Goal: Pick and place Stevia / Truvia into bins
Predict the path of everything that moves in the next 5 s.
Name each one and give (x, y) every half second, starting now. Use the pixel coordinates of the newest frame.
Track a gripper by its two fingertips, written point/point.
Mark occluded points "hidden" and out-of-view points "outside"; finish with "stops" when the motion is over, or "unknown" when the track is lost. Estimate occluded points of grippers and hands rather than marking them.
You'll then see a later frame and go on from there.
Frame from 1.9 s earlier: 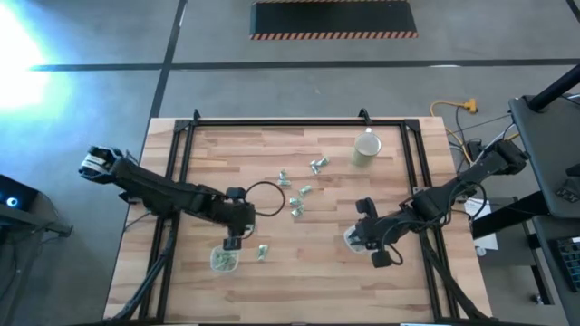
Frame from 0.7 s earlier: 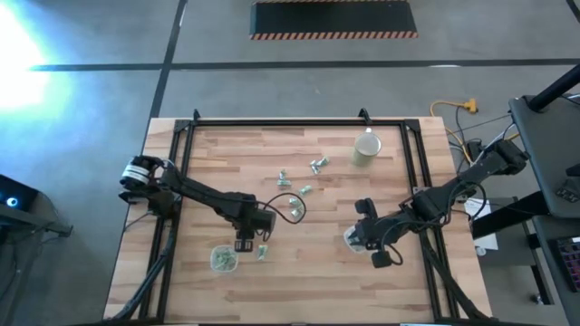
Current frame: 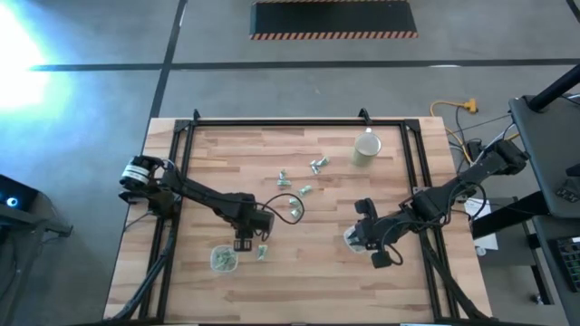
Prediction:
robot's left gripper: (250, 224)/(249, 230) (250, 222)/(250, 226) (250, 224)/(250, 224) (251, 220)/(251, 220) (244, 234)/(244, 234) (235, 253)/(235, 253) (234, 260)/(234, 260) (229, 258)/(229, 258) (229, 251)/(229, 259) (231, 247)/(231, 257) (250, 210)/(251, 220)
robot's right gripper: (350, 243)/(349, 240) (350, 244)/(349, 240) (350, 244)/(349, 239) (350, 244)/(349, 240) (350, 243)/(349, 240) (348, 245)/(347, 241) (348, 244)/(347, 241) (347, 245)/(346, 241) (347, 245)/(346, 241) (347, 245)/(345, 242) (333, 228)/(333, 224)

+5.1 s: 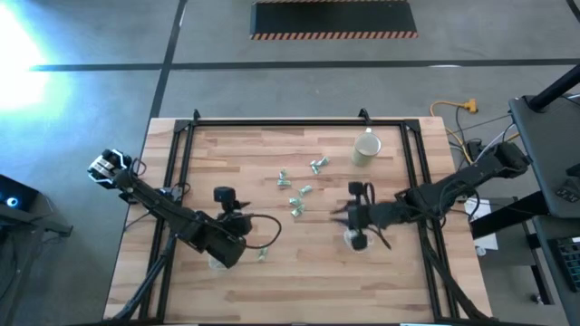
robot's right gripper: (331, 218)/(330, 214) (315, 200)/(314, 194) (303, 194)/(302, 186) (304, 193)/(303, 187) (305, 193)/(304, 189) (305, 191)/(305, 191) (312, 193)/(312, 193) (323, 205)/(323, 205) (342, 231)/(342, 231) (356, 237)/(356, 237) (359, 237)/(359, 237)

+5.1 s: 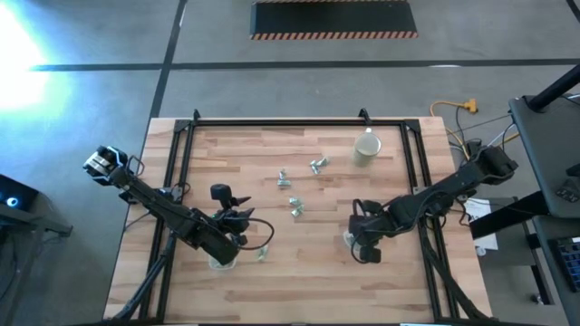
robot's left gripper: (250, 197)/(254, 206) (251, 197)/(254, 206) (263, 223)/(262, 233) (263, 239)/(262, 249) (263, 244)/(262, 253) (263, 247)/(262, 249) (264, 246)/(264, 246) (238, 253)/(238, 254) (226, 254)/(226, 255) (222, 251)/(223, 256) (214, 239)/(216, 250)
robot's right gripper: (359, 238)/(359, 236) (359, 244)/(359, 237) (350, 228)/(349, 221) (347, 228)/(347, 223) (347, 227)/(347, 223) (347, 227)/(347, 223) (347, 227)/(347, 223) (346, 225)/(346, 222) (344, 226)/(343, 222) (344, 226)/(343, 222) (335, 227)/(334, 223)

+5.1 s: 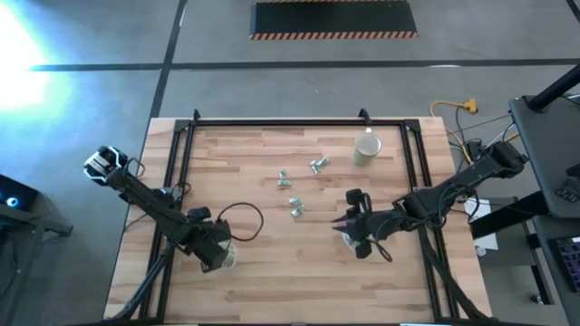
robot's left gripper: (215, 237)/(217, 248) (231, 193)/(237, 203) (231, 183)/(238, 193) stops
robot's right gripper: (333, 226)/(332, 222) (317, 221)/(317, 217) (296, 208)/(295, 204) (298, 214)/(296, 203) (299, 214)/(298, 205) (300, 214)/(299, 206) (301, 214)/(300, 206) (300, 215)/(300, 208) (301, 211)/(300, 209) (300, 209)/(300, 209) (312, 204)/(312, 204)

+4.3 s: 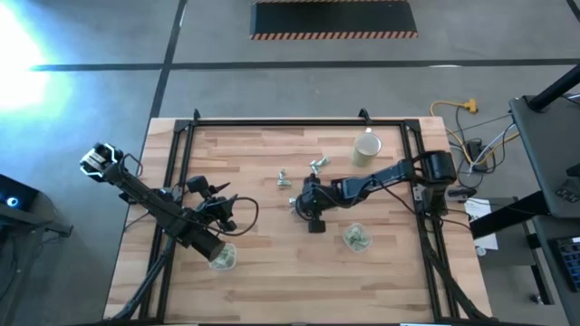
green and white sweetener packet: (297, 209) hidden hidden hidden hidden hidden hidden hidden hidden (353, 236) (353, 236)
robot's left gripper: (230, 183)/(237, 193) (230, 183)/(237, 193) (230, 183)/(237, 193) (230, 183)/(237, 193) (230, 183)/(237, 193) (230, 183)/(237, 193) (231, 183)/(237, 193) (231, 183)/(238, 193) (231, 183)/(238, 193) (234, 185)/(240, 195) (266, 195)/(269, 206)
robot's right gripper: (300, 210)/(300, 210) (306, 206)/(306, 206) (327, 208)/(327, 208) (345, 225)/(345, 225) (356, 235)/(356, 235) (361, 238)/(361, 238) (359, 240)/(359, 240) (359, 241)/(359, 241) (358, 242)/(358, 236) (355, 233)/(355, 227) (351, 228)/(351, 222)

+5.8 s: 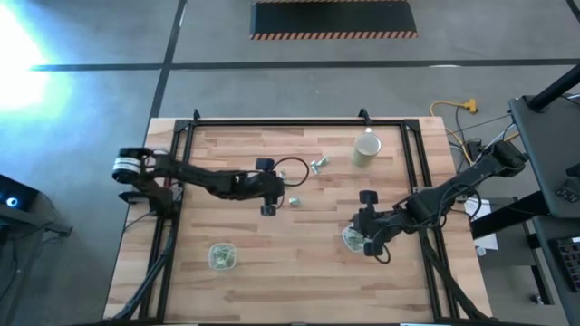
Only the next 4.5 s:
green and white sweetener packet: hidden hidden hidden hidden hidden hidden hidden (280, 193) (261, 215) (243, 237)
robot's left gripper: (283, 179)/(284, 189) (281, 179)/(282, 189) (280, 181)/(281, 186) (280, 179)/(281, 184) (281, 181)/(282, 186) (282, 183)/(282, 184) (284, 183)/(284, 183) (278, 191)/(278, 191) (251, 214)/(251, 214) (239, 240)/(239, 240)

